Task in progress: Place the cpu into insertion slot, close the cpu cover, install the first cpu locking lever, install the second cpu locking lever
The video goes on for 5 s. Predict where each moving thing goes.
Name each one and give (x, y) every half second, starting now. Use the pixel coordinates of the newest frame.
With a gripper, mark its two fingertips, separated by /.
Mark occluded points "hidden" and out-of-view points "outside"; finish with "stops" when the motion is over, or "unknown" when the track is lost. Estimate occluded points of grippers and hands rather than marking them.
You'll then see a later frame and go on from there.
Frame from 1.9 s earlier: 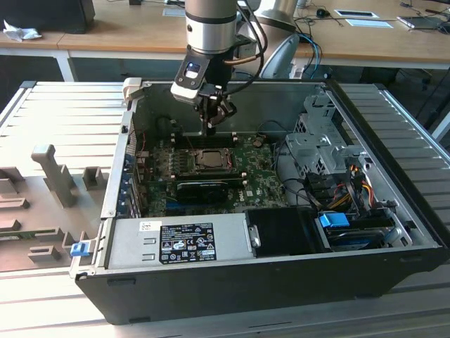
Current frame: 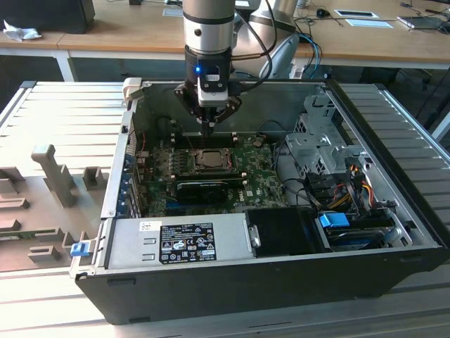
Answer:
gripper: (208, 135)/(207, 135) (207, 135)/(207, 135) (207, 135)/(207, 135) (207, 135)/(207, 135) (207, 135)/(207, 135) (207, 135)/(207, 135) (203, 135)/(203, 135) (200, 138)/(200, 138) (195, 140)/(194, 140) (182, 141)/(182, 141) (177, 139)/(177, 139)

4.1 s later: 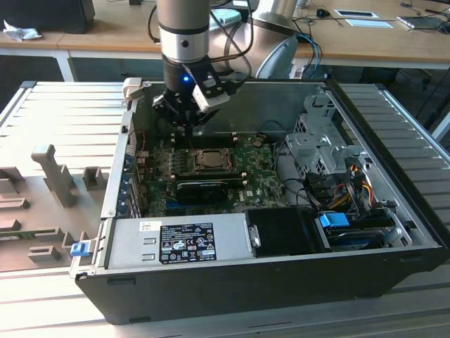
metal CPU locking lever: (188, 139) (188, 139) (188, 139) (189, 138) (194, 139) (206, 142) stops
gripper: (192, 140)/(192, 140) (180, 141)/(180, 141) (177, 138)/(177, 138) (177, 134)/(177, 134) (185, 133)/(185, 133) (198, 134)/(197, 134) (203, 134)/(203, 134) (204, 137)/(204, 137) (208, 139)/(207, 139) (210, 139)/(210, 139) (212, 140)/(212, 140)

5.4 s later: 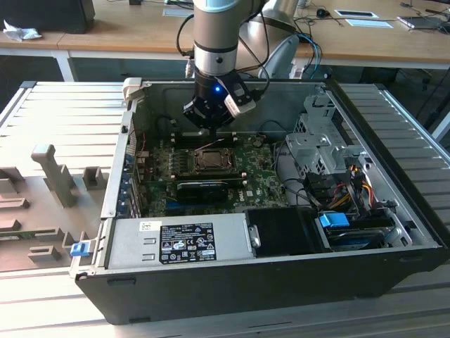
gripper: (212, 140)/(212, 140) (213, 141)/(213, 141) (215, 143)/(214, 143) (216, 144)/(215, 144) (216, 146)/(216, 146) (217, 146)/(217, 146) (217, 147)/(217, 147) (217, 148)/(217, 148) (217, 148)/(217, 148) (217, 147)/(217, 147) (217, 141)/(217, 141)

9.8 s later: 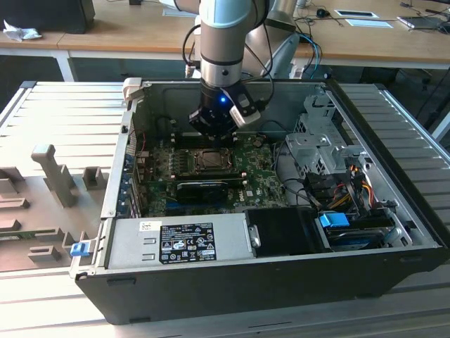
gripper: (217, 148)/(216, 148) (217, 149)/(216, 149) (217, 148)/(216, 148) (217, 145)/(217, 145) (217, 142)/(217, 142) (217, 143)/(217, 143) (217, 143)/(217, 143) (217, 143)/(217, 143) (218, 138)/(218, 138) (218, 131)/(218, 131) (219, 137)/(218, 137)

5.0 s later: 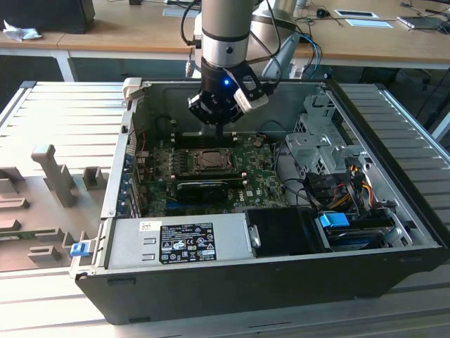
gripper: (219, 137)/(218, 137) (220, 148)/(220, 148) (220, 157)/(220, 157) (216, 162)/(216, 162) (209, 164)/(208, 164) (204, 167)/(203, 167) (202, 171)/(202, 171) (200, 172)/(200, 172) (197, 170)/(197, 171) stops

